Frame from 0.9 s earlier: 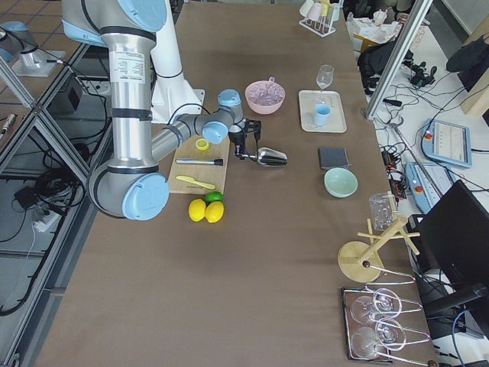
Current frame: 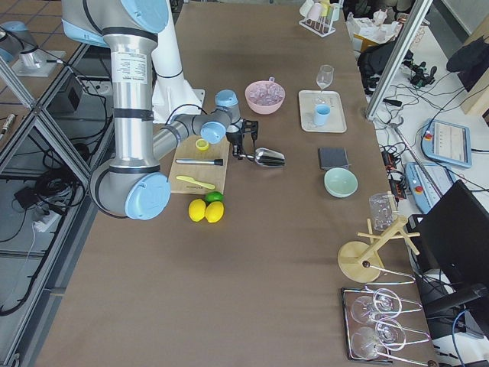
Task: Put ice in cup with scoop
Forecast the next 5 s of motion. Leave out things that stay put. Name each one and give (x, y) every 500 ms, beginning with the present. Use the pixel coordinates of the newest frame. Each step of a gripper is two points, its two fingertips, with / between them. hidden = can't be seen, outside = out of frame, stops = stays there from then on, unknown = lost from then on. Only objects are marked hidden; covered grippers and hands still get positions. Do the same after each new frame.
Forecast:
robot's right gripper: (241, 156)/(240, 160) (240, 156)/(239, 161) (238, 149)/(237, 162) (239, 148)/(238, 162) (247, 146)/(245, 162) (253, 162)/(252, 179) (258, 200)/(259, 220) (253, 238)/(255, 265) (252, 244)/(253, 273) (249, 250)/(245, 278) (251, 251)/(244, 279)

